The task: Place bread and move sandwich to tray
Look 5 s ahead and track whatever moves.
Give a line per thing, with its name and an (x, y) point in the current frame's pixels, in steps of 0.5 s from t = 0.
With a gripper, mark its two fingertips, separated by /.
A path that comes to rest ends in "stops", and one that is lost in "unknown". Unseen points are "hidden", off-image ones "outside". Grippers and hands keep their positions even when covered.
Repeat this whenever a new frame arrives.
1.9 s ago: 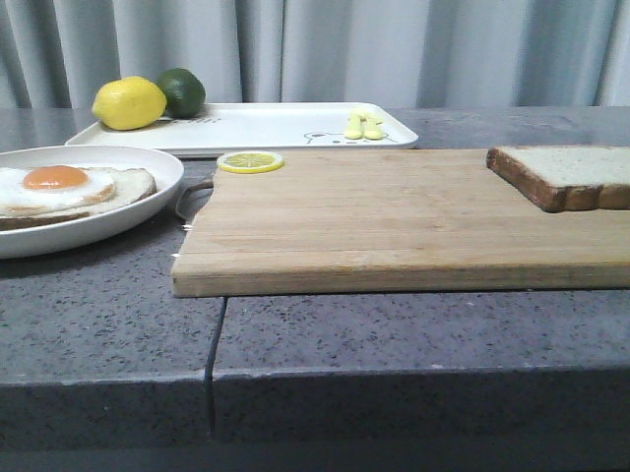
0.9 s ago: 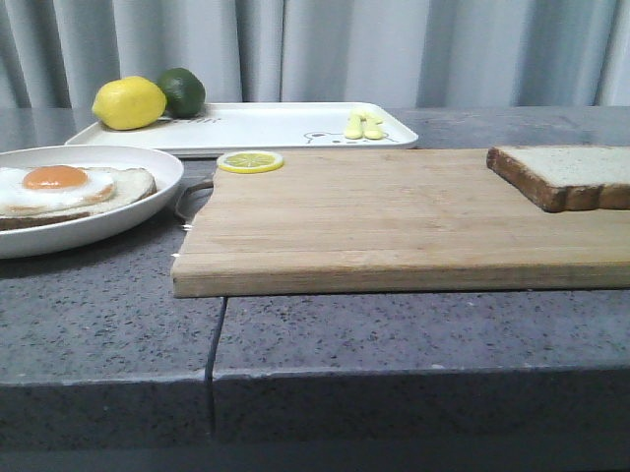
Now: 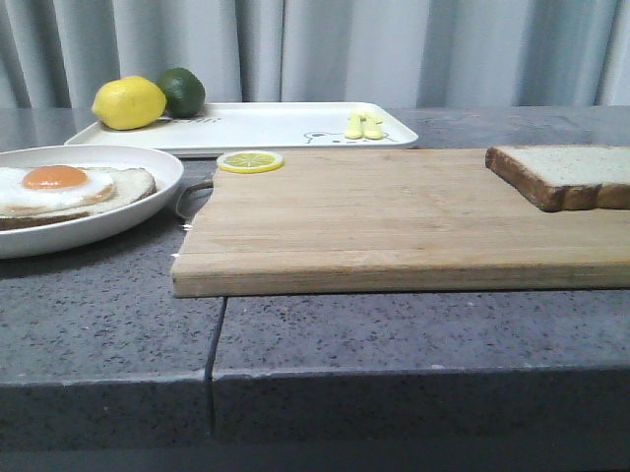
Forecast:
plain bread slice: (575, 177) (573, 174) (571, 165) (489, 24) (219, 2) (99, 61) (50, 113) (56, 145) (71, 154) stops
robot's right gripper: outside outside outside outside outside outside/(155, 2) (112, 97)/(126, 113) (119, 122)/(134, 138) (115, 110)/(163, 160) outside outside

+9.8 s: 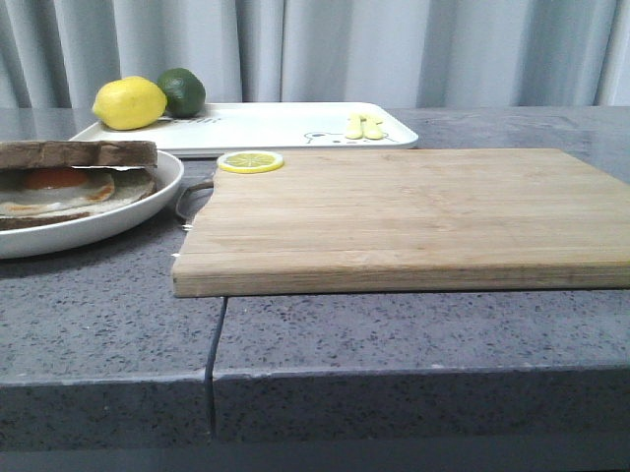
plain bread slice: (71, 154) (62, 156) (65, 156) (83, 121) (113, 24) (186, 31) (237, 47) (254, 78) (252, 96) stops
round white plate: (59, 201) (49, 203) (53, 201) (73, 171) (103, 70) (170, 68) (222, 79) (242, 107) (244, 123) stops
fried egg: (52, 190) (42, 192) (45, 190) (64, 155) (94, 56) (170, 58) (226, 70) (246, 99) (248, 116) stops
egg-topped bread slice: (65, 201) (55, 203) (59, 202) (75, 171) (103, 68) (173, 69) (227, 79) (247, 107) (249, 123) stops
robot's left gripper: outside outside outside outside outside (108, 14)/(110, 13) (177, 29)/(178, 28) (202, 69)/(203, 68) (207, 89)/(209, 88) (209, 88)/(210, 87) (209, 89)/(220, 77)

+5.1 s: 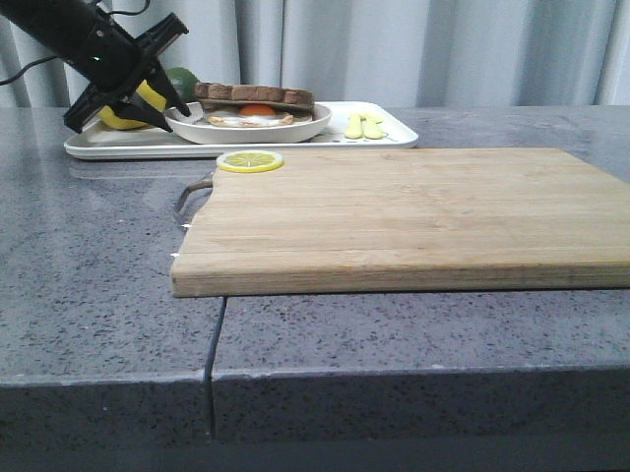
robot's left gripper: (207, 89)/(218, 76) (183, 59)/(195, 47) outside outside outside outside outside outside outside outside outside

